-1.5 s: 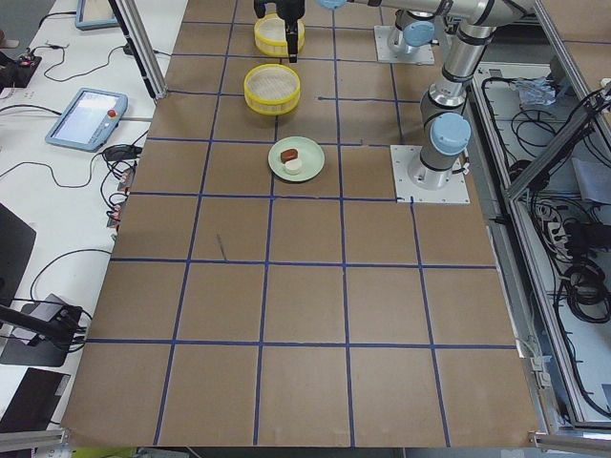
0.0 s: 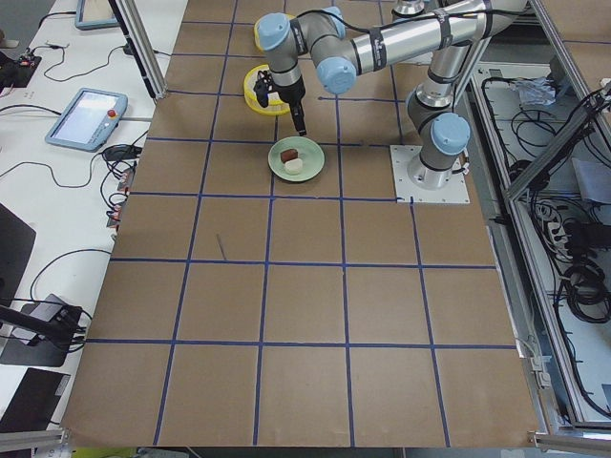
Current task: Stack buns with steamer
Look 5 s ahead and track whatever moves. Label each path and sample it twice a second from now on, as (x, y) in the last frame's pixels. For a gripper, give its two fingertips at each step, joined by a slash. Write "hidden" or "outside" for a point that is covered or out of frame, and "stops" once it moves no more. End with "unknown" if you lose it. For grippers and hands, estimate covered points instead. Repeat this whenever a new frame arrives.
white bun: (293, 166) (293, 166) (293, 166) (294, 165) (290, 155) (282, 134) (274, 113) (269, 101) hidden hidden hidden
yellow steamer basket: (279, 35) (279, 35) (279, 35) (279, 35) (277, 33) (275, 27) (272, 21) (269, 20) (265, 26) (262, 31) (265, 48)
right gripper: (303, 135)/(301, 129) (299, 152)/(297, 143) (296, 169)/(293, 158) (296, 169)/(293, 159) (293, 157)/(289, 149) (285, 136)/(280, 129) (278, 114)/(271, 108) (275, 102)/(267, 96) (278, 103)/(269, 96) (281, 105)/(270, 96) (283, 131)/(277, 121)
left gripper: outside outside (277, 18)/(277, 11) (279, 20)/(279, 15) (279, 19)/(279, 15) (277, 15)/(276, 11) (274, 10)/(274, 6) (271, 9)/(271, 5) (270, 13)/(270, 9) (268, 17)/(268, 13) (272, 33)/(272, 30)

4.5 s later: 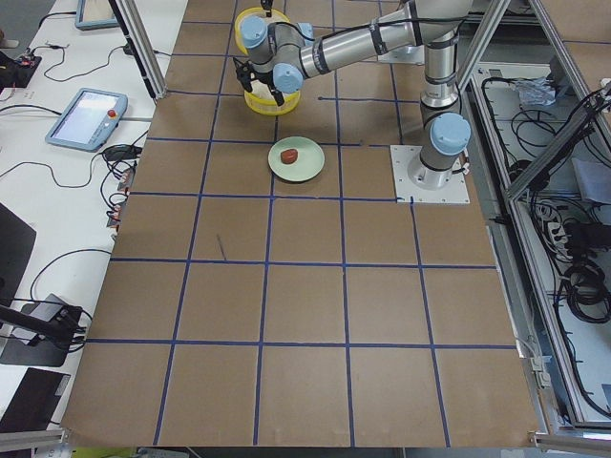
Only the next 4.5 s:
brown bun: (289, 156) (289, 156) (289, 156) (286, 152) (281, 137) (275, 109) (271, 87) (273, 82) (275, 77) (271, 71)
yellow steamer basket: (262, 32) (265, 48) (268, 65) (269, 70) (270, 72) stops
right gripper: (281, 105)/(270, 96) (283, 132)/(278, 122) (286, 160)/(285, 147) (283, 158)/(284, 147) (278, 142)/(280, 132) (272, 114)/(276, 105) (268, 92)/(272, 83) (272, 86)/(272, 77) (276, 81)/(271, 72) (277, 77)/(270, 66)
left gripper: (268, 17)/(268, 13) (272, 34)/(272, 30) (276, 51)/(276, 47) (278, 55)/(277, 51) (279, 56)/(278, 52) (279, 59)/(278, 55) (279, 61)/(279, 56) outside outside outside

